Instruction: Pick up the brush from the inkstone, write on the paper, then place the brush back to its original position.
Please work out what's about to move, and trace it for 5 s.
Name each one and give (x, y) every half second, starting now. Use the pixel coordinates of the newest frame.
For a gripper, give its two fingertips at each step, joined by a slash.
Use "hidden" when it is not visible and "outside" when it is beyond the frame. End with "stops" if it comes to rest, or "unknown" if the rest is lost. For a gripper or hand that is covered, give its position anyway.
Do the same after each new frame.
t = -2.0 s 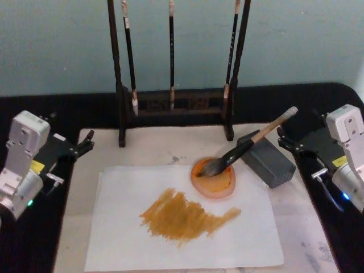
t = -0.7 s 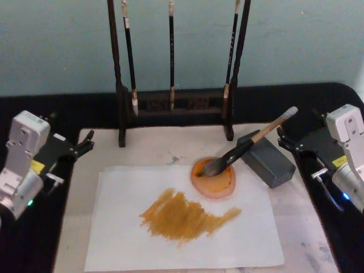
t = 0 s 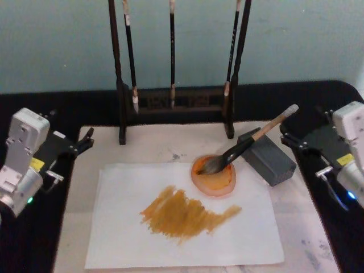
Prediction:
large calligraphy brush with wooden handle: (247, 142) (246, 141) (246, 141) (247, 142) (247, 143) (247, 144) (246, 143) (246, 142) (244, 134) (243, 125) (242, 123)
robot's right gripper: (282, 126)/(316, 107) (316, 122)/(345, 124) (295, 116)/(309, 134) (277, 107)/(288, 127) (269, 102)/(281, 122) (270, 103)/(280, 120) (274, 109)/(278, 116) (276, 111)/(278, 115) (271, 99)/(273, 102) (271, 84)/(273, 87) (270, 84)/(272, 87)

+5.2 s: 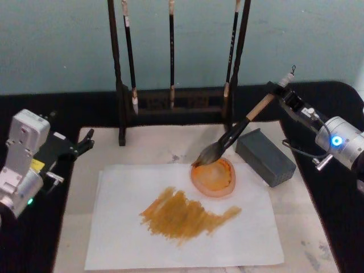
large calligraphy brush with wooden handle: (242, 123) (218, 119) (194, 116) (181, 137) (171, 165) (180, 167) (186, 156) (185, 156) (181, 163) (181, 161) (190, 146)
robot's right gripper: (270, 84)/(272, 87) (251, 55)/(255, 57) (192, 64)/(196, 62) (164, 97)/(168, 93) (159, 121)/(163, 116) (168, 122)/(172, 118) (181, 111)/(185, 106) (161, 115)/(165, 110) (154, 130)/(158, 125) (172, 120)/(176, 115) (175, 112)/(179, 108)

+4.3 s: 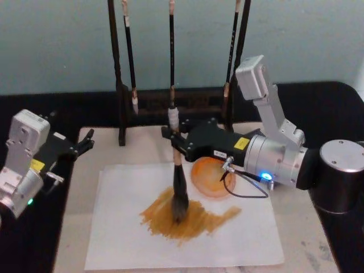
large calligraphy brush with wooden handle: (178, 167) (186, 152) (195, 137) (215, 127) (243, 119) (253, 129) (251, 140) (250, 144) (250, 147) stops
robot's right gripper: (164, 125)/(169, 121) (176, 115)/(180, 111) (188, 95)/(192, 92) (241, 72)/(245, 73) (272, 74)/(275, 77) (279, 90)/(283, 93) (280, 104)/(283, 107) (281, 111)/(283, 115) (280, 116)/(282, 120) (281, 119)/(283, 123) (280, 120)/(282, 124)

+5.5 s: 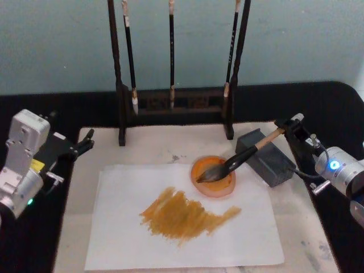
robot's right gripper: (281, 121)/(283, 125) (281, 121)/(283, 125) (277, 115)/(285, 130) (276, 111)/(287, 134) (276, 111)/(288, 134) (283, 115)/(299, 138) (278, 113)/(305, 124) (260, 124)/(296, 119) (265, 132)/(303, 126) stops

